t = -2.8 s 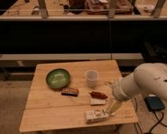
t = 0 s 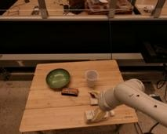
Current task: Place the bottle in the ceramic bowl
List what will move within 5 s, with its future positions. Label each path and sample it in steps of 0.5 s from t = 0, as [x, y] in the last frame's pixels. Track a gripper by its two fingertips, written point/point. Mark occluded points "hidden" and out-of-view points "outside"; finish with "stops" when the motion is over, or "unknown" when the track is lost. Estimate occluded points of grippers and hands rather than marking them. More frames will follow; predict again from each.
white carton bottle with cap: [98, 116] [98, 116] [98, 116] [98, 116] [98, 116] [95, 113] [90, 107] [86, 102] [81, 96] [76, 91] [71, 85]
robot's right gripper: [93, 116]/[92, 93] [91, 118]/[90, 96] [89, 118]/[89, 97] [89, 119]/[89, 98] [92, 124]/[91, 104] [90, 122]/[89, 106] [89, 118]/[89, 107] [89, 108]/[89, 106] [86, 98]/[86, 96] [74, 86]/[74, 84] [64, 76]/[64, 74]

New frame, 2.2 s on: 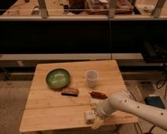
white carton bottle with cap: [98, 116] [93, 111] [89, 105] [84, 100] [79, 94] [74, 88] [69, 83] [64, 77] [66, 76] [64, 75] [63, 72]
robot's right gripper: [92, 125]/[91, 105] [88, 120]/[87, 107] [89, 113]/[89, 107] [89, 105]/[89, 102] [82, 92]/[82, 90] [70, 82]/[70, 80] [62, 74]/[62, 72] [55, 73]/[55, 71] [55, 74]/[56, 67] [55, 76]/[57, 67] [53, 70]/[54, 68]

